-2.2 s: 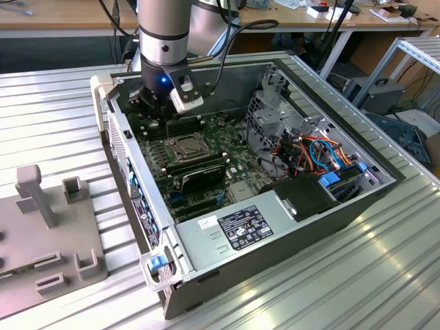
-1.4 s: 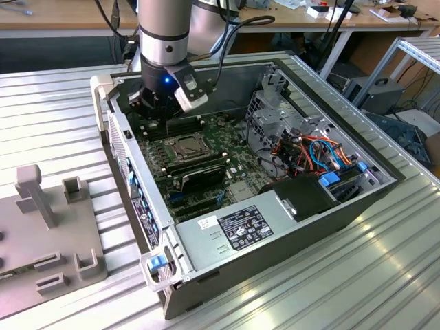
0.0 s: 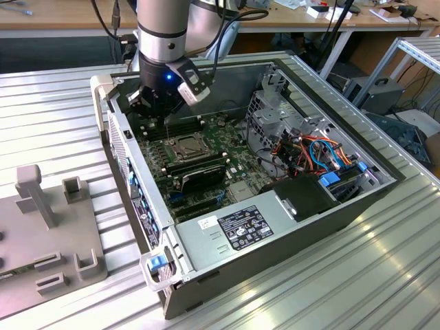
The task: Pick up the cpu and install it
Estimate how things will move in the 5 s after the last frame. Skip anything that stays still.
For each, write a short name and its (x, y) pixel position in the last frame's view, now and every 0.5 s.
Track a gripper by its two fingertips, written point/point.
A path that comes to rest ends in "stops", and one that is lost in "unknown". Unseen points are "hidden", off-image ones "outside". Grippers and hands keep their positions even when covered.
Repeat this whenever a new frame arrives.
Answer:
metal CPU socket lever: (168, 131) (168, 131) (168, 131) (168, 131) (168, 131) (168, 131) (168, 131) (168, 131) (170, 131) (175, 130) (179, 130)
gripper: (160, 127)/(160, 127) (159, 126)/(159, 126) (159, 125)/(159, 125) (161, 125)/(160, 125) (162, 125)/(161, 125) (162, 124)/(162, 124) (162, 124)/(162, 124) (163, 124)/(163, 124) (166, 123)/(166, 123) (169, 122)/(168, 122) (171, 122)/(171, 122)

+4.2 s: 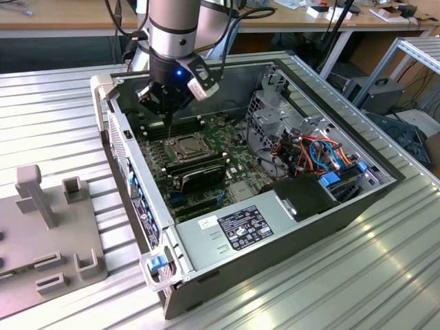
metal CPU socket lever: (170, 131) (178, 130) stops
gripper: (167, 123)/(167, 123) (170, 122)/(169, 122) (174, 121)/(173, 121) (174, 121)/(174, 121) (178, 121)/(178, 121) stops

